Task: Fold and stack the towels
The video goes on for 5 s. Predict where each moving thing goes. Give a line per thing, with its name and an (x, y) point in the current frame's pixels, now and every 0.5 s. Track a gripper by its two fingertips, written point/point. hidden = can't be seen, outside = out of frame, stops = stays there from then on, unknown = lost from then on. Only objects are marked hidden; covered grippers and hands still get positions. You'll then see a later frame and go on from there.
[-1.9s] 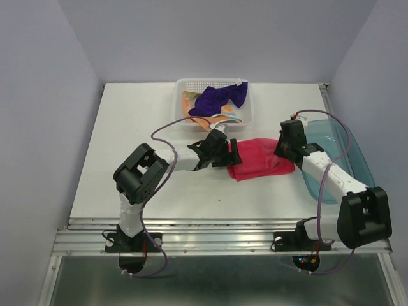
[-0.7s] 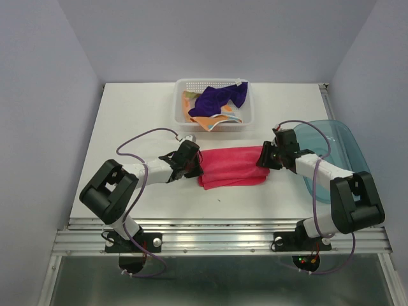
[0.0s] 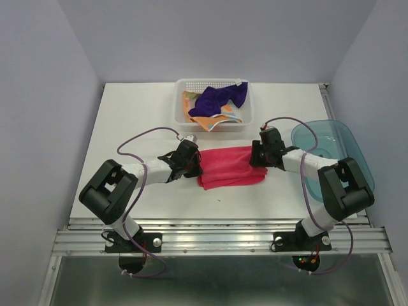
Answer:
pink towel: (232, 167) (231, 167) (250, 154) (271, 139) (292, 125) (303, 126) (308, 132) (309, 145) (310, 155) (312, 154) (326, 155)
robot's left gripper: (202, 172)/(202, 172) (200, 172)/(204, 172) (193, 166)/(211, 163) (191, 167)/(210, 165) (191, 167)/(209, 165) (191, 168)/(209, 166) (191, 168)/(209, 166) stops
robot's right gripper: (249, 163)/(257, 163) (254, 162)/(255, 162) (272, 141)/(273, 141) (295, 119)/(296, 120) (313, 100)/(314, 101) (328, 102)/(329, 103) (338, 122)/(339, 123) (340, 151)/(341, 152) (334, 167)/(335, 168) (337, 156)/(338, 157) (342, 154)/(343, 155)

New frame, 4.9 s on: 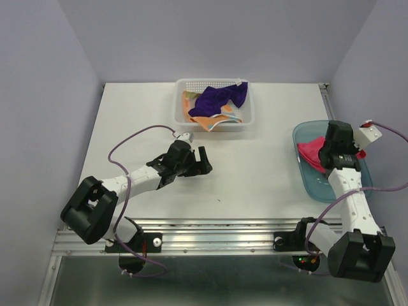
pink towel: (326, 154) (324, 162) (325, 168) stops
orange polka-dot towel: (210, 112) (210, 112) (210, 112) (210, 112) (210, 112) (209, 112) (207, 112) (207, 112) (207, 105) (208, 99) (214, 156)
purple towel: (217, 99) (217, 99) (217, 99) (217, 99) (217, 99) (217, 100) (217, 101) (216, 101) (213, 102) (210, 108) (210, 108)
robot's left gripper: (194, 169)/(212, 168) (194, 170)/(212, 168) (195, 170)/(213, 168) (191, 164)/(209, 162) (160, 147)/(179, 138) (155, 153)/(174, 144) (154, 154)/(173, 145) (154, 155)/(173, 145) (154, 154)/(173, 145) (160, 155)/(178, 146) (159, 164)/(177, 155)
robot's right gripper: (344, 150)/(345, 151) (338, 167)/(339, 168) (335, 161)/(347, 182) (298, 144)/(317, 157) (219, 116)/(240, 113) (208, 119)/(226, 116) (199, 123)/(213, 121) (203, 124)/(203, 124) (199, 84)/(199, 84) (204, 64)/(204, 64) (224, 148)/(239, 143)

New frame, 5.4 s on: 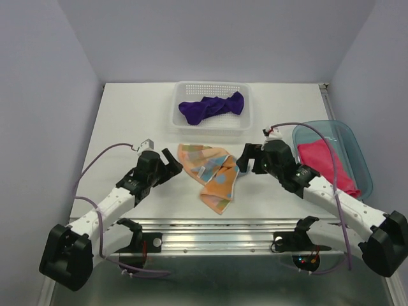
orange polka-dot towel: (212, 173) (212, 173) (211, 173) (211, 173) (210, 173) (211, 172) (211, 170) (211, 169) (210, 168) (207, 144) (208, 130)
robot's left gripper: (165, 175)/(182, 166) (187, 171)/(205, 167) (190, 181)/(207, 178) (186, 188)/(203, 183) (186, 187)/(202, 183) (190, 198)/(207, 196) (206, 204)/(225, 202) (210, 203)/(224, 201) (209, 201)/(209, 201) (204, 156)/(204, 156) (162, 109)/(162, 109)
robot's right gripper: (236, 161)/(256, 162) (226, 178)/(245, 178) (219, 186)/(237, 186) (220, 195)/(230, 195) (223, 196)/(224, 196) (228, 187)/(228, 187) (236, 172)/(236, 172) (240, 168)/(240, 168) (240, 168)/(240, 168) (233, 148)/(233, 148) (249, 88)/(249, 88)

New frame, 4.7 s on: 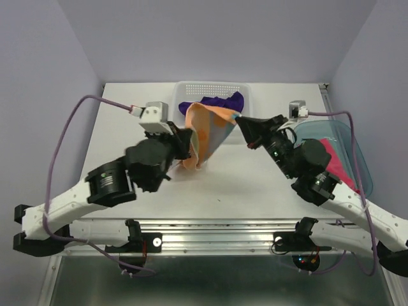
orange polka-dot towel: (206, 134) (209, 127) (211, 121) (211, 119) (204, 151) (225, 188) (228, 171) (224, 173) (225, 187) (227, 194) (227, 195)
robot's left gripper: (190, 129)/(190, 129) (176, 104)/(176, 104) (169, 92)/(169, 92) (177, 90)/(177, 90) (170, 121)/(170, 121) (201, 126)/(201, 126) (196, 121)/(196, 121) (198, 128)/(198, 128) (202, 160)/(202, 160) (202, 198)/(202, 198) (201, 199)/(201, 199)
robot's right gripper: (237, 115)/(237, 115) (249, 81)/(249, 81) (245, 80)/(245, 80) (246, 84)/(246, 84) (254, 112)/(254, 112) (238, 131)/(238, 131) (249, 118)/(249, 118) (247, 126)/(247, 126) (249, 153)/(249, 153) (252, 187)/(252, 187) (254, 193)/(254, 193)

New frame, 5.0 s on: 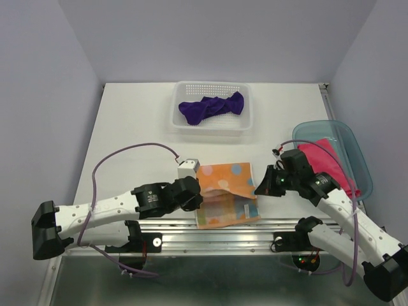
orange polka-dot towel: (227, 195) (227, 195) (226, 195) (226, 196) (226, 196) (226, 196) (226, 196) (224, 191) (223, 181) (223, 182) (223, 187)
robot's left gripper: (201, 199)/(201, 199) (201, 211)/(201, 211) (198, 218)/(206, 220) (193, 210)/(213, 215) (180, 177)/(199, 174) (190, 174)/(197, 174) (194, 172)/(197, 171) (195, 167)/(195, 167) (195, 155)/(195, 155) (191, 166)/(191, 166) (192, 177)/(192, 177)
robot's right gripper: (254, 193)/(254, 193) (256, 197)/(256, 197) (256, 210)/(257, 211) (251, 206)/(265, 210) (241, 172)/(259, 175) (240, 167)/(255, 168) (246, 166)/(253, 166) (251, 164)/(251, 164) (249, 151)/(249, 151) (250, 156)/(250, 156) (252, 169)/(252, 169)

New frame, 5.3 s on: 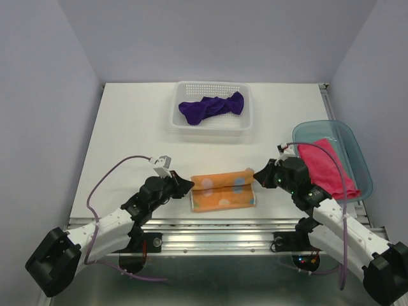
robot's left gripper: (193, 182)/(193, 182) (196, 189)/(196, 189) (194, 189)/(194, 189) (197, 201)/(199, 200) (185, 212)/(198, 207) (196, 199)/(212, 196) (194, 206)/(210, 203) (184, 189)/(202, 186) (175, 188)/(194, 184) stops
robot's right gripper: (252, 175)/(252, 175) (253, 185)/(253, 185) (252, 193)/(252, 193) (252, 198)/(254, 198) (248, 197)/(262, 202) (235, 183)/(246, 187) (240, 195)/(254, 201) (242, 189)/(258, 193) (239, 196)/(255, 196) (236, 195)/(250, 194) (243, 191)/(245, 191)

